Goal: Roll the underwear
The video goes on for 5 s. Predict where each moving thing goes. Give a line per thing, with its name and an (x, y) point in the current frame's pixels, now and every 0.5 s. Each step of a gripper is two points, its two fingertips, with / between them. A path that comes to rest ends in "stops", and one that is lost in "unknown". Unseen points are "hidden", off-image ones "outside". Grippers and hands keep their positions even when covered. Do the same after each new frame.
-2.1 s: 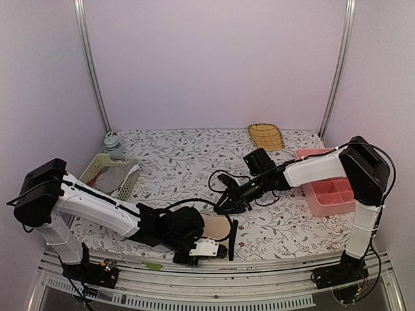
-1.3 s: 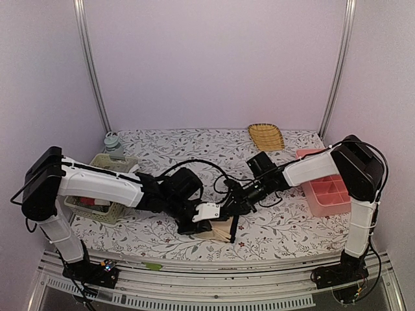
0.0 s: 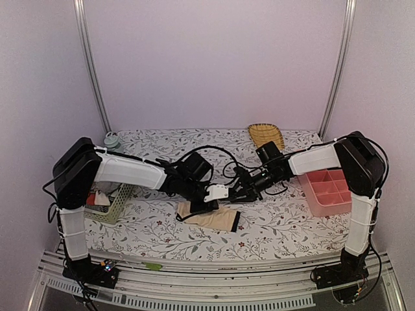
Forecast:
robot's left gripper: (216, 207)/(216, 207) (213, 200)/(214, 208) (190, 183)/(194, 194) (183, 211)/(188, 219) (185, 214)/(186, 216) (181, 212)/(181, 212) (161, 156)/(177, 172) (168, 188)/(187, 202) (161, 216)/(181, 228) (164, 213)/(184, 225) (176, 201)/(194, 216)
robot's right gripper: (228, 197)/(231, 200) (232, 198)/(235, 201) (227, 203)/(230, 206) (219, 220)/(222, 222) (223, 221)/(225, 223) (223, 221)/(227, 224) (220, 176)/(228, 184) (235, 176)/(250, 183) (231, 194)/(250, 189) (228, 209)/(247, 197) (216, 225)/(233, 214)

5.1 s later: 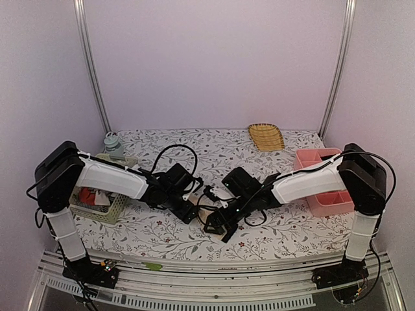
beige underwear with black trim: (210, 218) (202, 223) stops
robot's left gripper: (178, 200)/(196, 215) (175, 197)/(192, 212) (168, 184)/(185, 199) (175, 184)/(190, 194) (184, 185)/(197, 194) (184, 177)/(196, 187) (187, 181)/(198, 190) (186, 188)/(197, 197) (185, 182)/(195, 191) (186, 181)/(196, 193) (190, 188)/(199, 203)
robot's right gripper: (206, 234)/(223, 222) (201, 248)/(218, 239) (213, 225)/(232, 218) (194, 214)/(208, 212) (195, 240)/(206, 237) (198, 240)/(208, 237) stops

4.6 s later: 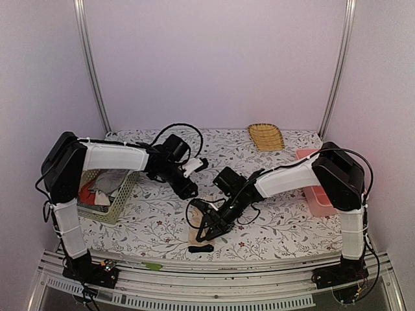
robot's left gripper: (187, 182)/(196, 195) (189, 186)/(198, 201) (190, 177)/(200, 195) (171, 148)/(187, 165) (154, 164)/(172, 176) (162, 191)/(173, 209) (175, 219)/(178, 238) (185, 239)/(185, 254) (193, 239)/(193, 248) (197, 252)/(197, 252) (195, 255)/(195, 256)
robot's right gripper: (198, 240)/(207, 239) (198, 240)/(207, 239) (197, 239)/(204, 238) (186, 221)/(196, 222) (176, 217)/(185, 224) (183, 233)/(192, 241) (189, 229)/(192, 231) (196, 242)/(197, 242) (197, 242)/(197, 242) (204, 231)/(209, 233) (227, 237)/(234, 233)

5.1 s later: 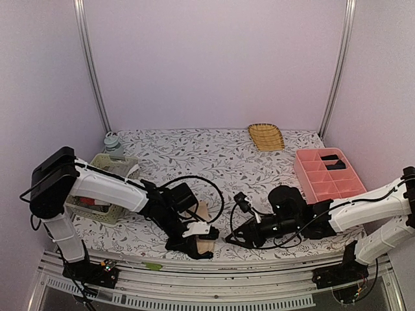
robot's left gripper: (196, 255)/(196, 255) (197, 255)/(197, 255) (197, 255)/(197, 255) (195, 251)/(195, 255) (178, 207)/(179, 217) (173, 215)/(174, 228) (188, 241)/(187, 252) (197, 239)/(196, 250) (199, 244)/(199, 245) stops
robot's right gripper: (226, 241)/(233, 235) (207, 263)/(213, 249) (200, 267)/(203, 251) (200, 258)/(201, 256) (203, 256)/(203, 255) (203, 246)/(203, 246) (204, 242)/(205, 242) (204, 241)/(204, 242) (204, 239)/(207, 241) (226, 222)/(233, 219) (208, 250)/(213, 238)

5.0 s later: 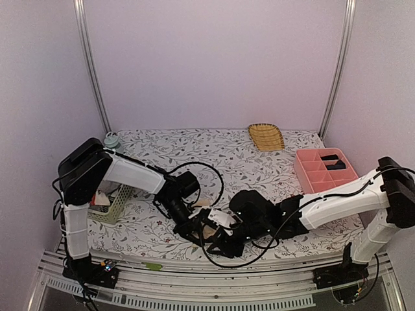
beige underwear with black trim: (204, 223) (204, 223) (202, 226) (202, 227) (204, 233) (204, 233) (205, 233) (205, 234) (207, 234) stops
robot's left gripper: (202, 246)/(202, 246) (202, 245)/(201, 246) (192, 230)/(192, 238) (154, 156)/(169, 181) (168, 210)/(173, 239) (188, 242)/(186, 260) (198, 243)/(196, 256) (199, 252)/(198, 254) (199, 250)/(198, 252) (202, 246)/(201, 248) (202, 246)/(202, 247)
robot's right gripper: (208, 250)/(213, 238) (207, 251)/(210, 239) (204, 248)/(204, 247) (200, 249)/(200, 249) (203, 253)/(203, 253) (204, 249)/(205, 249) (204, 248)/(204, 248) (205, 235)/(209, 238) (230, 176)/(241, 174) (250, 162)/(266, 159) (233, 224)/(244, 211)

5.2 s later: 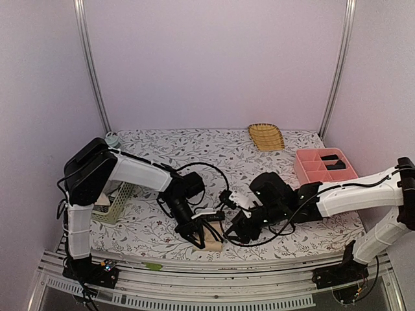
robot's left gripper: (202, 246)/(202, 247) (202, 246)/(202, 246) (201, 243)/(200, 248) (176, 205)/(179, 221) (191, 236)/(188, 255) (203, 238)/(201, 253) (206, 247)/(205, 251) stops
robot's right gripper: (224, 237)/(232, 223) (212, 252)/(216, 239) (210, 249)/(210, 248) (209, 252)/(209, 252) (213, 247)/(213, 247) (212, 246)/(212, 246) (215, 242)/(216, 242) (237, 201)/(243, 196) (238, 234)/(245, 222) (214, 249)/(217, 233) (213, 250)/(213, 246)

